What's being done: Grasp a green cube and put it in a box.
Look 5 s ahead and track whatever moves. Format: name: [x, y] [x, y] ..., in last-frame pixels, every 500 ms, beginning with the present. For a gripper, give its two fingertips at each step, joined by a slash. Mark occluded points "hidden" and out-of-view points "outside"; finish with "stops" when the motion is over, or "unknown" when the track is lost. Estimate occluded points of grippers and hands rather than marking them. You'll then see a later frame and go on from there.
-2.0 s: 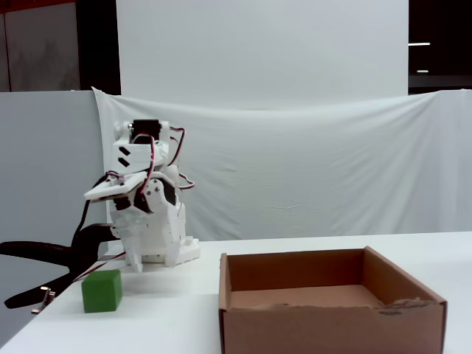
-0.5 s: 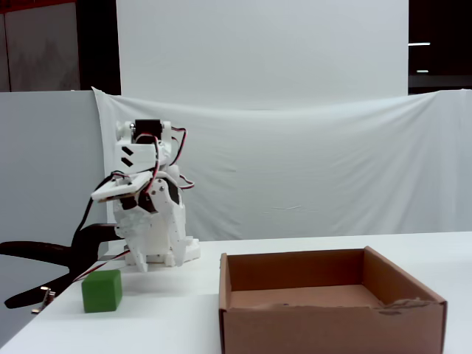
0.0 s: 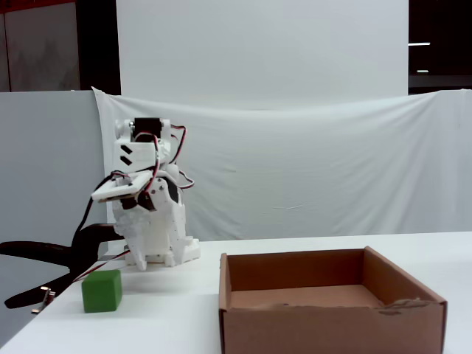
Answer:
green cube: [102, 291] [102, 291] [102, 291] [102, 291] [103, 291] [103, 291] [103, 291] [103, 291] [103, 289] [101, 278] [108, 258]
white robot gripper: [142, 269]/[179, 264] [122, 232]/[168, 227] [94, 237]/[145, 233] [89, 258]/[143, 253] [85, 279]/[141, 272] [81, 287]/[137, 282] [81, 287]/[131, 285] [83, 289]/[128, 288] [83, 288]/[123, 287] [81, 276]/[122, 277] [89, 259]/[131, 256]

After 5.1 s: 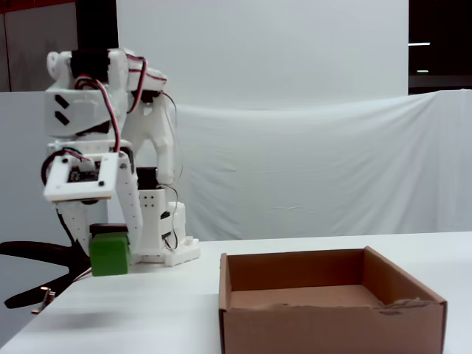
green cube: [110, 254] [148, 241] [199, 230] [253, 237] [288, 260] [306, 282] [305, 292] stops
white robot gripper: [91, 255]/[133, 251] [126, 243]/[171, 236] [176, 233]/[220, 221] [230, 241]/[273, 225] [266, 265]/[305, 247] [286, 290]/[322, 270] [285, 293]/[327, 274] [255, 261]/[304, 250] [182, 222]/[234, 216] [142, 243]/[182, 240] [123, 267]/[154, 264]

